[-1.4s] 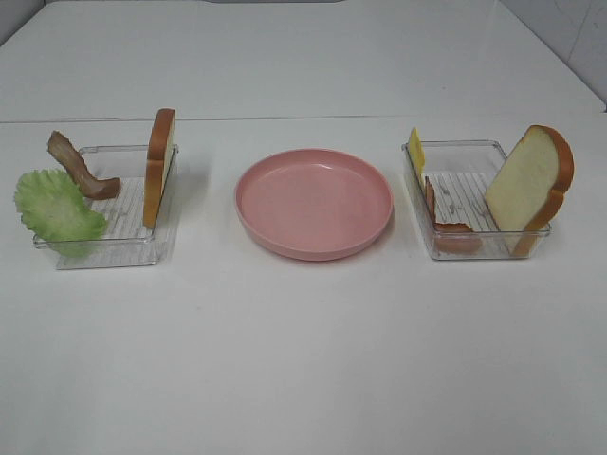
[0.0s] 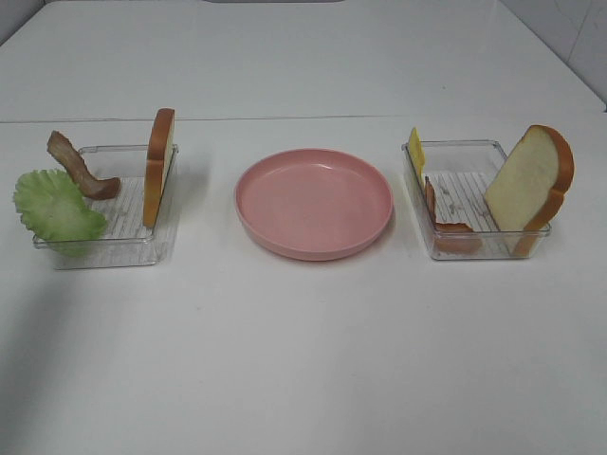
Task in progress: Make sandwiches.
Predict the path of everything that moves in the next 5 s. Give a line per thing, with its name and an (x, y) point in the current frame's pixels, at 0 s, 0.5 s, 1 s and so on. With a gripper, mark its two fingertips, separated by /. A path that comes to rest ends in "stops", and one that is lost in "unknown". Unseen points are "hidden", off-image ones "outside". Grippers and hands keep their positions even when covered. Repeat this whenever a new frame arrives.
white bread slice: (159, 168) (159, 168) (159, 168) (159, 168) (156, 170) (151, 173) (142, 126) (191, 112) (265, 146) (315, 178) (332, 194)
left gripper: outside outside (108, 110)/(196, 113) (115, 132)/(200, 137) (128, 156)/(186, 162) (132, 161)/(163, 168) (124, 113)/(149, 121) (172, 100)/(196, 108) (248, 135)/(269, 140) (300, 166)/(319, 170) (314, 182)/(335, 184)

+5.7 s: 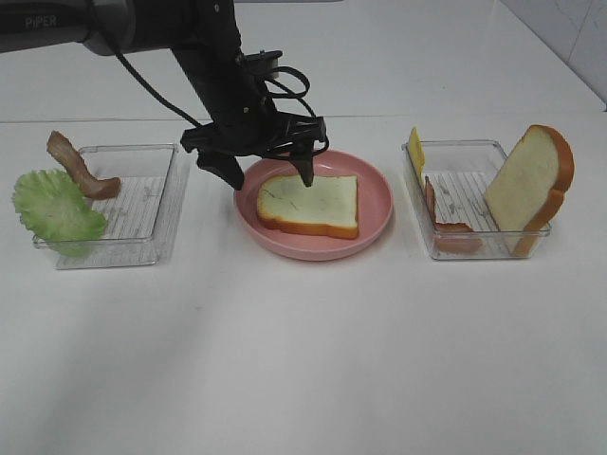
green lettuce leaf: (58, 209) (58, 209) (58, 209) (58, 209) (58, 209) (58, 209) (58, 210) (70, 194) (122, 148) (261, 103) (348, 135)
left gripper: (237, 189)/(308, 186) (203, 122)/(281, 124) (0, 121)/(73, 123) (0, 154)/(32, 155) (0, 196)/(44, 197) (3, 200)/(61, 208) (21, 201)/(49, 204) (48, 180)/(58, 184) (110, 130)/(119, 134) (249, 88)/(256, 92) (339, 122)/(345, 126)

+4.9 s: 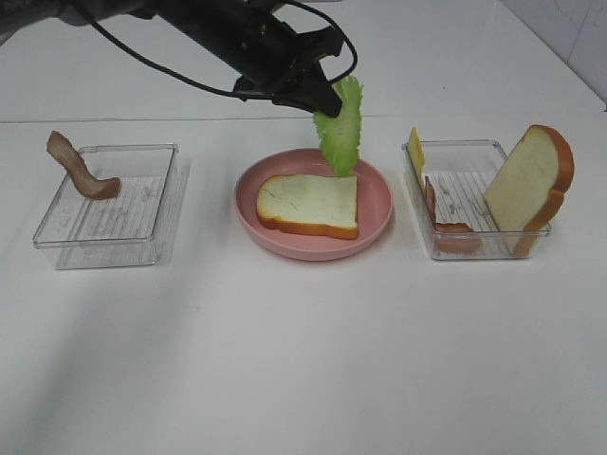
green lettuce leaf: (340, 126) (369, 165) (349, 181) (324, 191) (318, 194) stops
left gripper: (330, 113)/(337, 117) (359, 152)/(365, 156) (330, 165)/(336, 168) (300, 178)/(309, 181) (279, 165)/(308, 169) (198, 98)/(277, 109) (61, 83)/(147, 88) (1, 100)/(78, 104) (4, 147)/(84, 149) (27, 158)/(92, 158) (40, 157)/(80, 157)

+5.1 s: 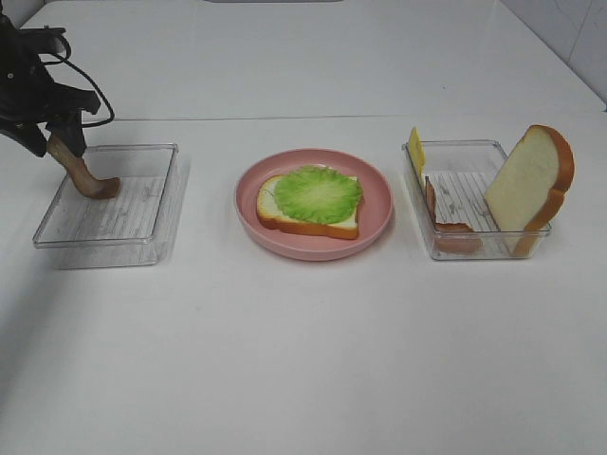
brown bacon strip: (81, 171) (81, 171) (97, 111) (172, 79) (283, 82) (347, 116) (364, 155) (346, 179) (328, 185) (326, 189) (328, 195)
left gripper: (42, 156)/(79, 156) (54, 156)/(67, 158) (79, 94)/(86, 96) (154, 59)/(162, 63) (269, 64)/(276, 68) (341, 102)/(347, 105) (357, 141)/(363, 144) (326, 163)/(333, 166) (293, 171)/(301, 173) (286, 174)/(294, 177) (276, 165)/(303, 174)

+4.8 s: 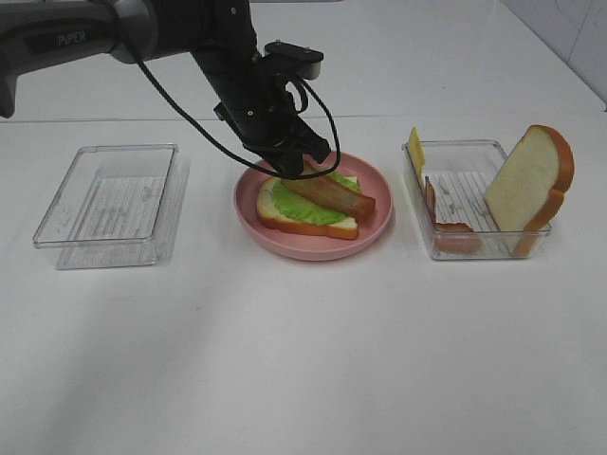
left gripper: (286, 174)/(295, 177) (254, 147)/(321, 168) (139, 118)/(198, 131) (23, 89)/(76, 95) outside outside outside outside outside outside outside

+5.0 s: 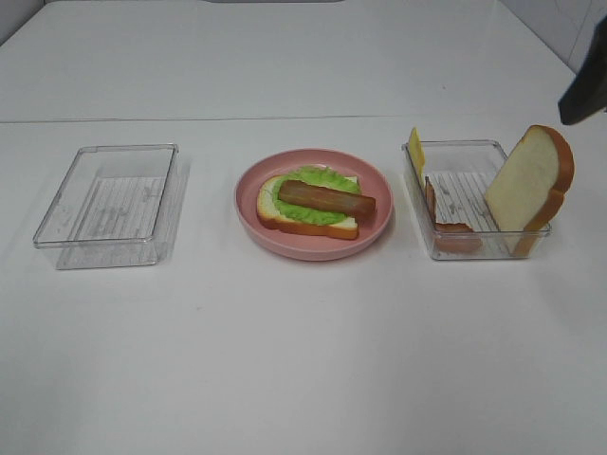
pinkish bacon strip: (447, 224) (447, 224) (447, 224) (447, 224) (447, 224) (442, 200) (435, 161) (347, 107) (252, 140) (251, 179) (275, 178)
right gripper: (564, 124)/(605, 123) (410, 153)/(502, 150) (390, 197)/(471, 191) (402, 202)/(457, 198) (414, 207)/(443, 204) (424, 180)/(438, 179) (433, 132)/(441, 133) (353, 72)/(358, 75) (255, 111)/(260, 113) (253, 152)/(258, 154) (290, 158)/(295, 160)

